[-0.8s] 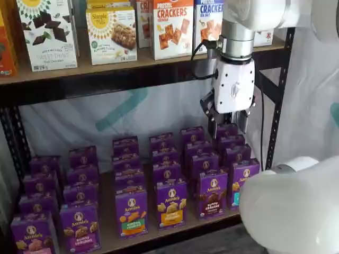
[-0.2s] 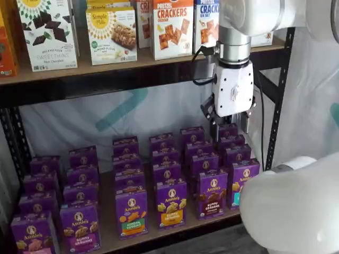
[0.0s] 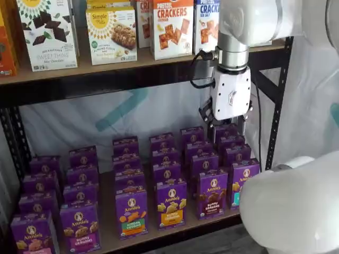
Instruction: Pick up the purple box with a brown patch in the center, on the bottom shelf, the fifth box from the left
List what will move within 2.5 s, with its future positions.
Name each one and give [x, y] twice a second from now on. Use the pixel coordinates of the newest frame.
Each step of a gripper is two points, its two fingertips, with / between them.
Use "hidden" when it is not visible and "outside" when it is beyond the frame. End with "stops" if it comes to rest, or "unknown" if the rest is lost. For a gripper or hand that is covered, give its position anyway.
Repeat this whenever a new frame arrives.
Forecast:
robot gripper: [211, 142]/[240, 135] [207, 160]/[235, 152] [204, 172]/[231, 165] [203, 181]/[228, 176] [202, 188]/[226, 183] [203, 189]/[226, 185]

